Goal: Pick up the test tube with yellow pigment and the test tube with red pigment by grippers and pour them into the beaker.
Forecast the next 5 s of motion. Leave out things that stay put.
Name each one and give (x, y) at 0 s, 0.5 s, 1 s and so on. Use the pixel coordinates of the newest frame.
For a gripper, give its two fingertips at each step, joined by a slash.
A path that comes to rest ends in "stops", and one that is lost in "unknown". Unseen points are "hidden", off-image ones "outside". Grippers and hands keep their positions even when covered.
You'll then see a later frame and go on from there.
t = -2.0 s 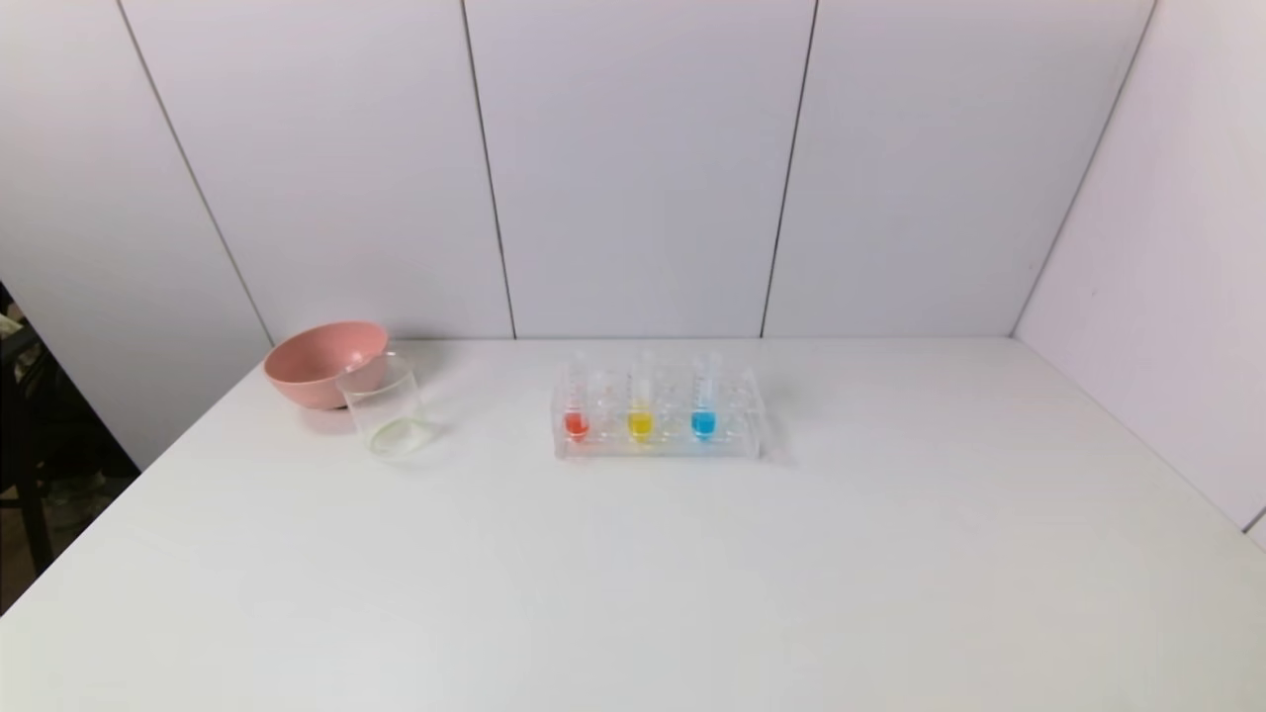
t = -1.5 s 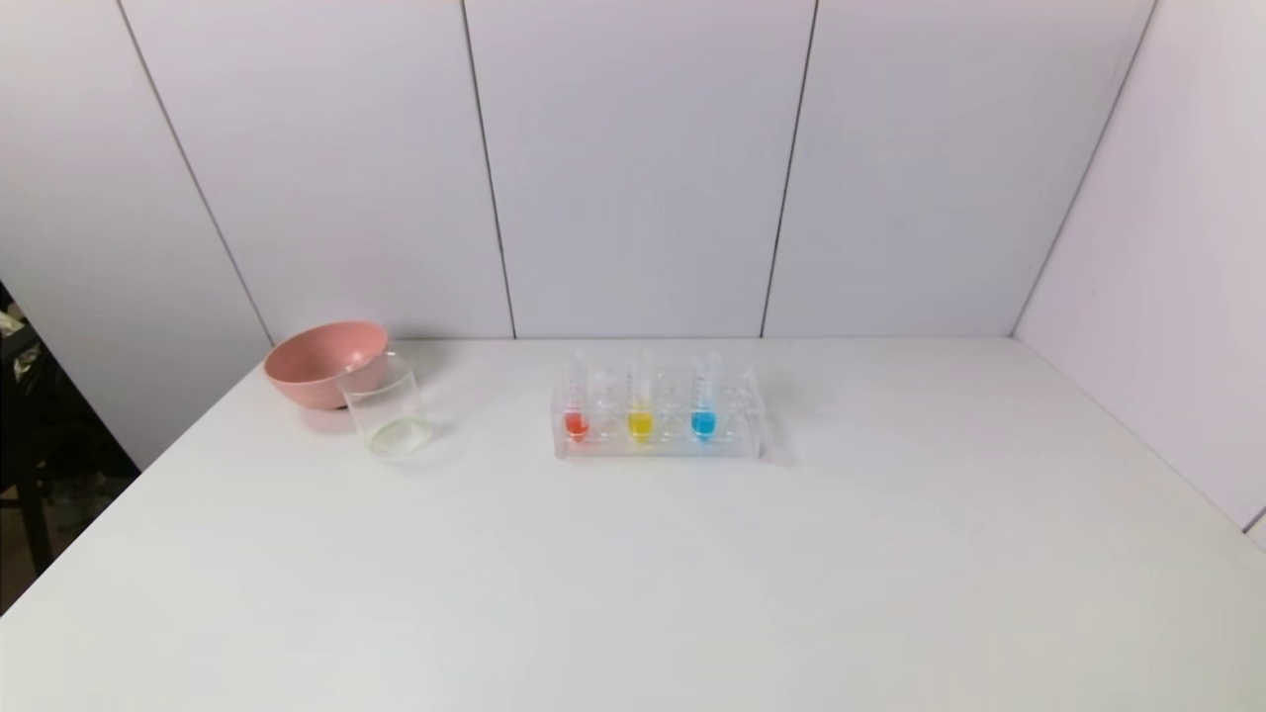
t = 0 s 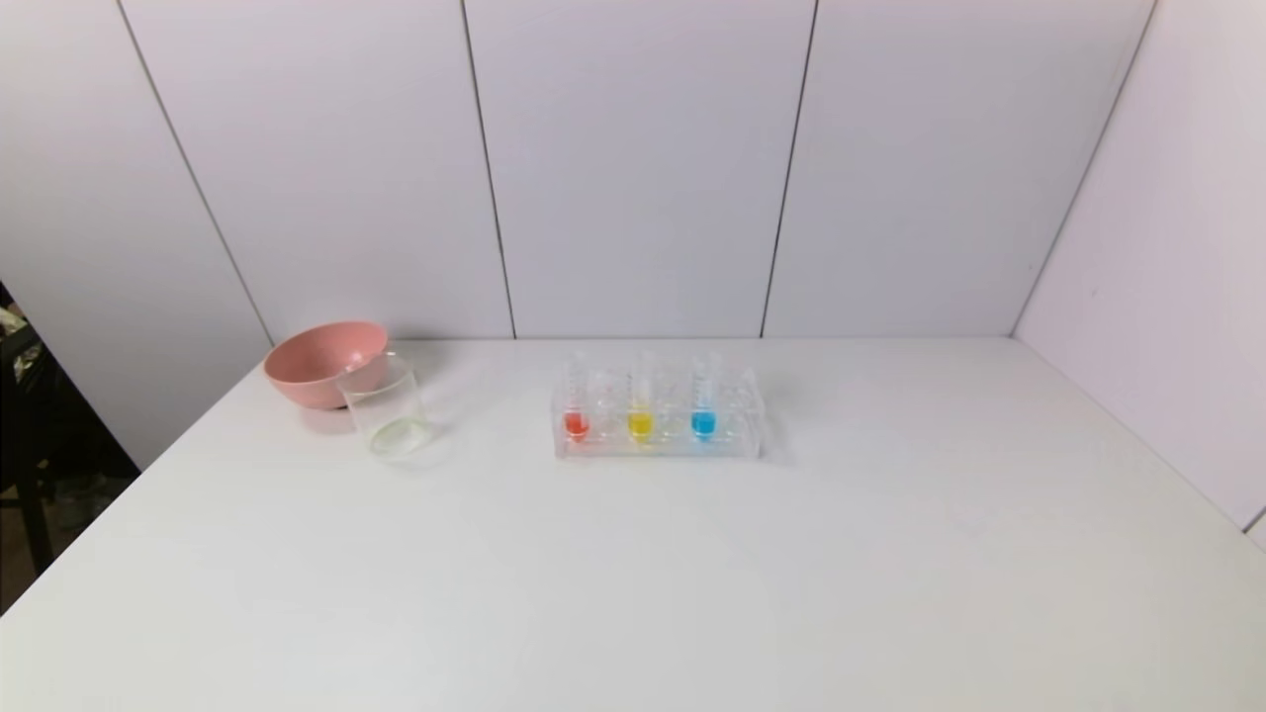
robot's left gripper: outside outside/(16, 693) (94, 492)/(220, 500) (327, 429)/(421, 452) (439, 427)/(543, 443) (475, 427)/(577, 423) (505, 431)/(600, 429) (514, 412)/(603, 412) (525, 382)/(610, 385) stops

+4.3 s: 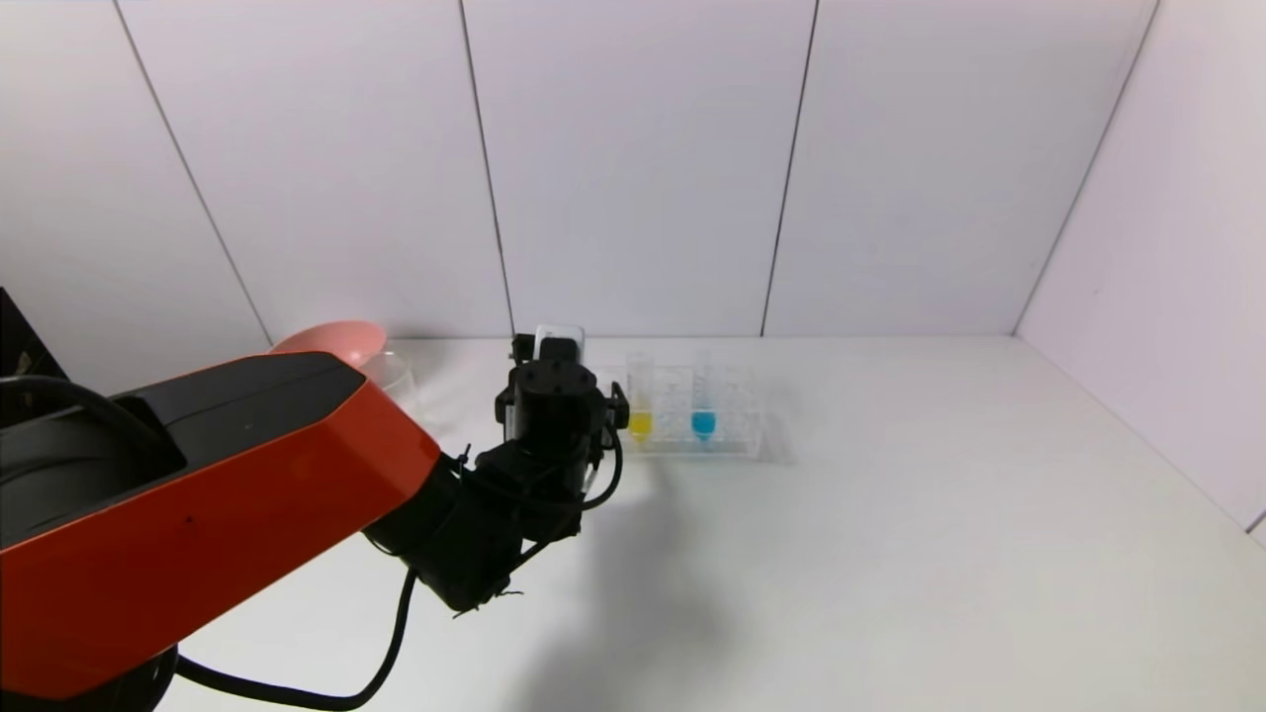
test tube with red pigment: hidden hidden hidden hidden hidden hidden hidden (583, 336) (509, 316) (341, 313) (260, 314)
robot's left gripper: (526, 384)/(610, 387) (528, 381)/(610, 384) (529, 378)/(610, 380) (539, 381)/(601, 382) (562, 383)/(582, 383) (567, 379)/(586, 380) (567, 334)/(589, 336) (569, 315)/(592, 317) (522, 285)/(544, 290) (352, 286)/(371, 292) (251, 294)/(267, 303)

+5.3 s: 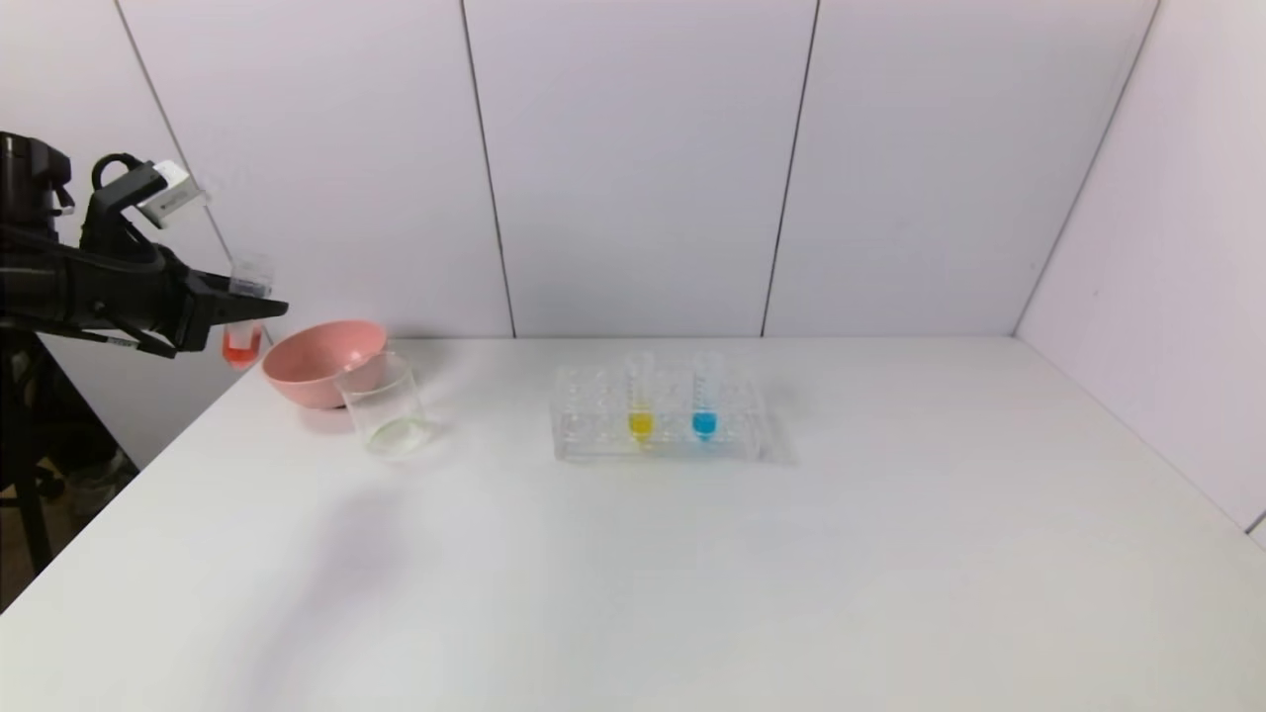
test tube with red pigment: (245, 314) (269, 329) (272, 336) (274, 342) (274, 347) (269, 351) (270, 351) (265, 346) (257, 344) (253, 339) (265, 313)
robot's left gripper: (258, 295)/(271, 305) (280, 314)/(290, 326) (314, 327)/(322, 342) (310, 330)/(316, 347) (291, 338)/(297, 356) (287, 340)/(291, 360) (289, 344)/(292, 364) (284, 341)/(285, 362) (274, 335)/(274, 356) (272, 338)/(271, 360) (307, 326)/(314, 345)

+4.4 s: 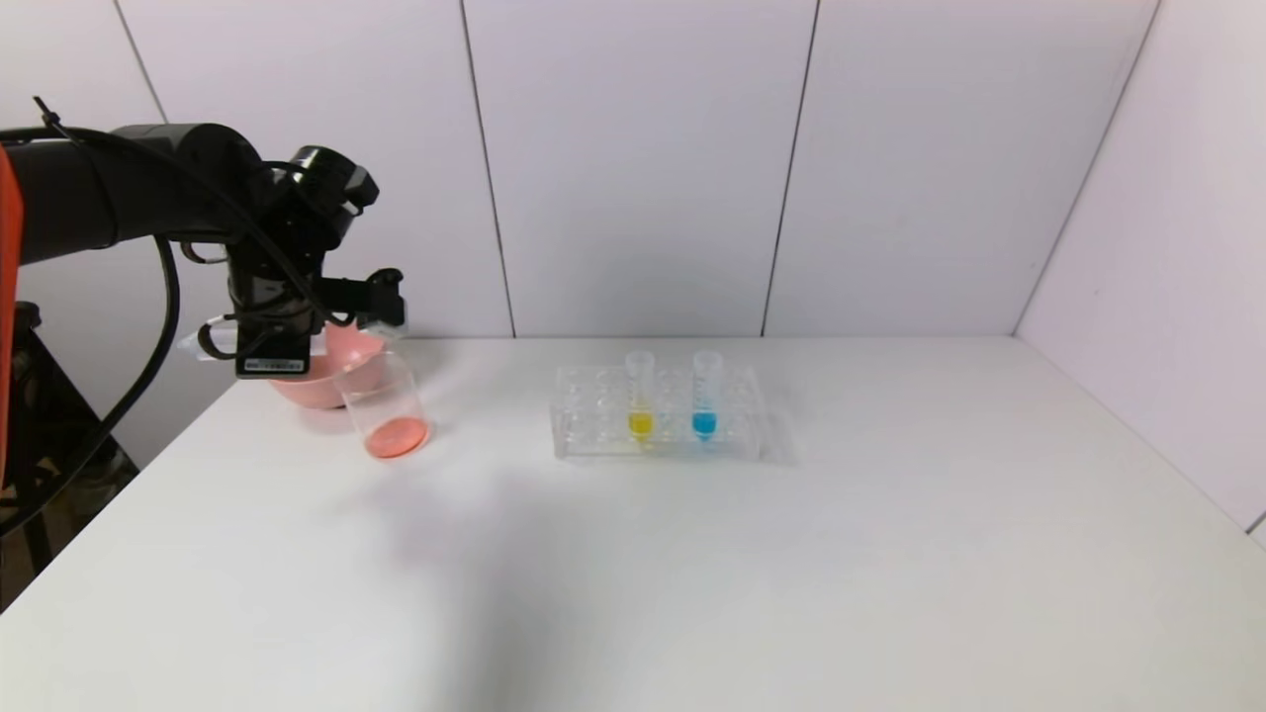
test tube with red pigment: (251, 344) (262, 318) (274, 292) (278, 272) (252, 278) hidden hidden hidden (336, 372) stops
robot's left gripper: (275, 336)/(274, 357) (298, 334)/(302, 354) (306, 293)/(323, 305) (271, 252)/(295, 255) (227, 241)/(252, 239) (252, 251)/(274, 248) (274, 277)/(295, 273) (275, 281)/(296, 278) (262, 287)/(313, 278) (254, 288)/(338, 274) (308, 299)/(389, 294)

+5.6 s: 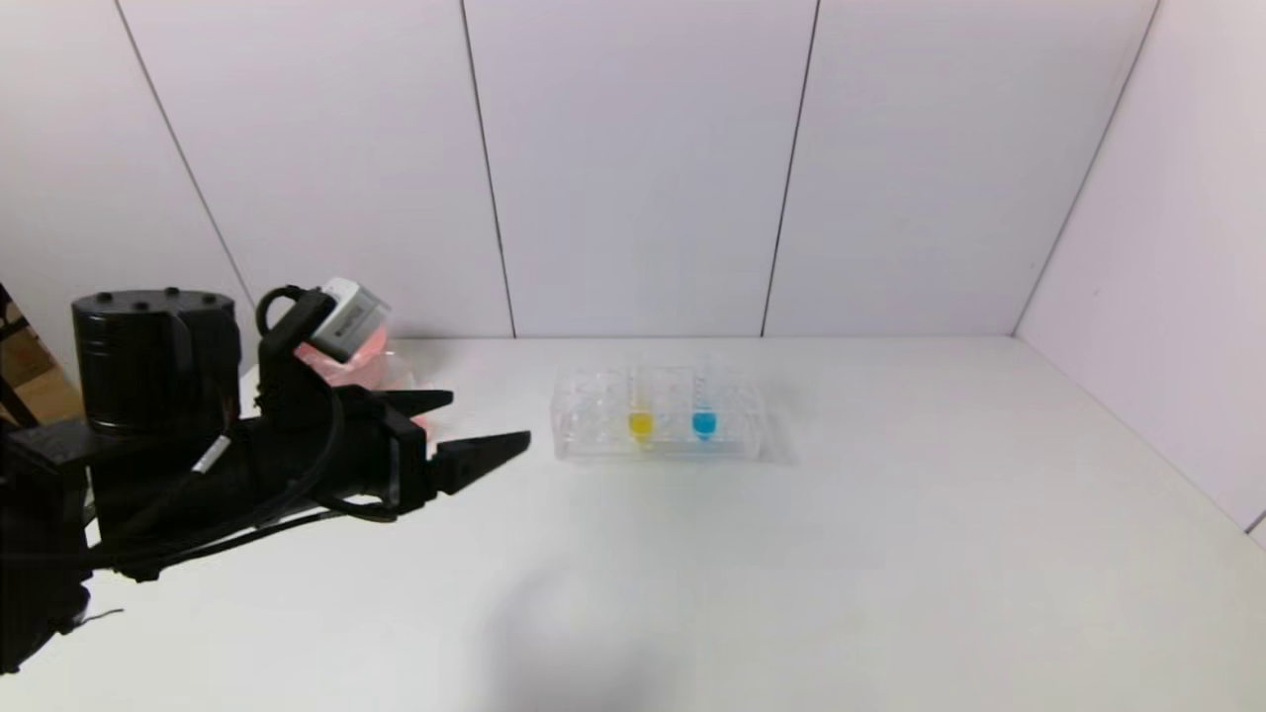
test tube with yellow pigment: (641, 400) (641, 400) hidden hidden hidden hidden hidden hidden hidden hidden (607, 309)
robot's left gripper: (450, 404)/(522, 440) (550, 424)/(658, 448) (584, 408)/(685, 413) (595, 392)/(686, 395) (599, 361)/(683, 364) (597, 367)/(679, 369) (611, 369)/(667, 371) (631, 366)/(650, 366) (635, 348)/(655, 348) (634, 284)/(655, 285) (596, 268)/(617, 270)

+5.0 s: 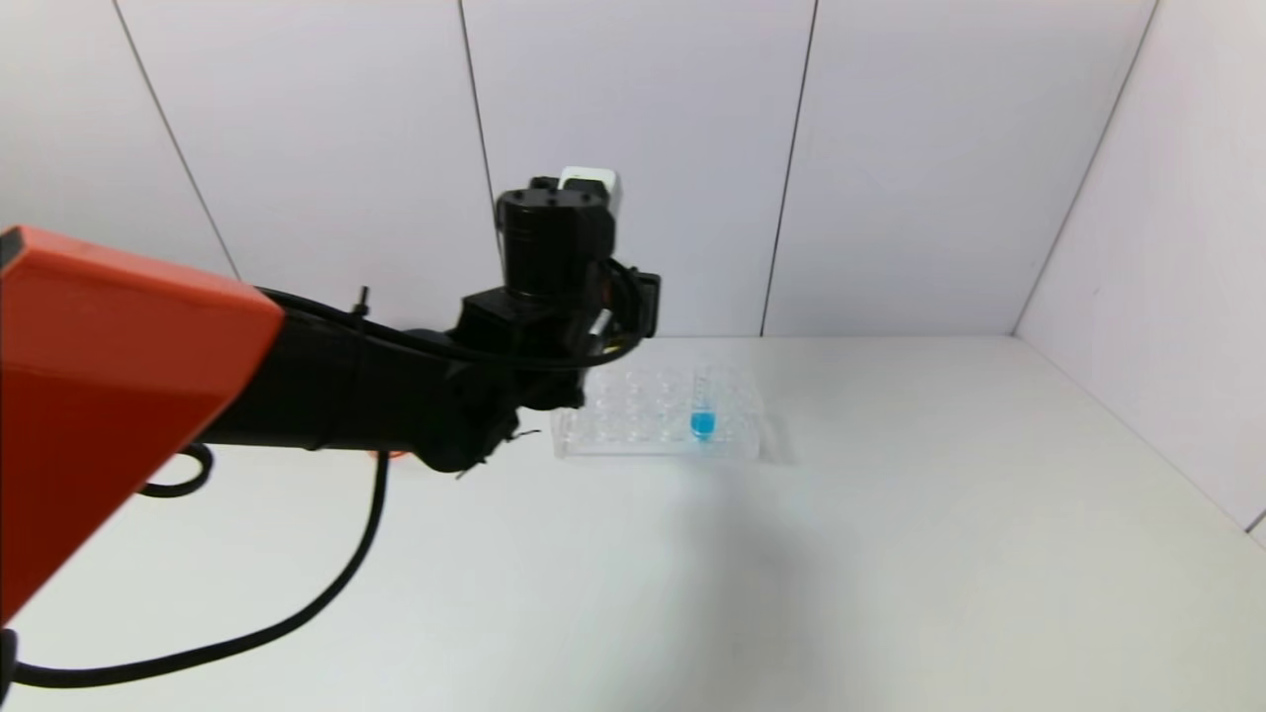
test tube with yellow pigment: (607, 309) (420, 314) (297, 327) (261, 344) (257, 363) (265, 370) stops
robot's left gripper: (596, 268)/(617, 270) (408, 275)/(424, 279) (292, 291)/(303, 301) (250, 302)/(258, 313) (276, 337)/(283, 350) (297, 343)/(303, 357) (292, 338)/(298, 354) (293, 340)/(298, 356) (296, 340)/(302, 357) (300, 346)/(305, 363) (303, 348)/(307, 366)

